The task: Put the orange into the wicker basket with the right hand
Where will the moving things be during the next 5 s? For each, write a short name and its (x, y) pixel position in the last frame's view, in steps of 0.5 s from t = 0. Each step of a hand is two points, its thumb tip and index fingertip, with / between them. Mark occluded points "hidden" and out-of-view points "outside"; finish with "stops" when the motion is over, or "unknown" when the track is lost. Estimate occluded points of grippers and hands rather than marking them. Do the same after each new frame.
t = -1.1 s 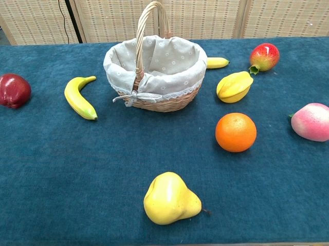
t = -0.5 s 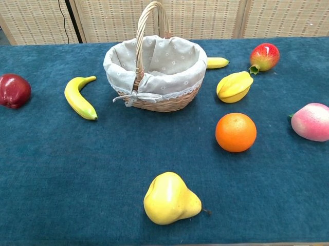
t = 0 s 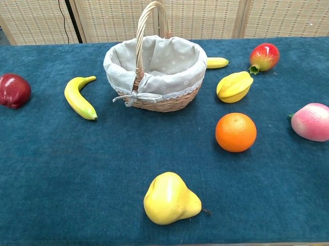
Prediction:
orange: (236, 132) (236, 132) (236, 132) (235, 132) (234, 134) (235, 137) (251, 121) (268, 93) (257, 69) (218, 55) (185, 46)
right robot hand: outside (321, 159)/(279, 87) (280, 157)/(252, 98) (260, 164)/(237, 109) (246, 163)/(230, 113) (238, 160)/(230, 117) (253, 145)/(245, 103) (271, 120)/(260, 72) (259, 96)/(251, 45) (219, 79)/(219, 33) (184, 65)/(188, 25)

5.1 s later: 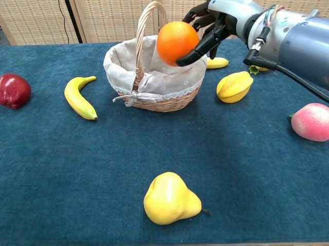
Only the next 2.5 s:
orange: (178, 44) (164, 39) (164, 65) (162, 82) (160, 85) (159, 87)
right robot hand: (177, 63)/(182, 24) (165, 58)/(169, 19) (166, 65)/(168, 23) (198, 65)/(192, 15) (247, 61)/(230, 1) outside

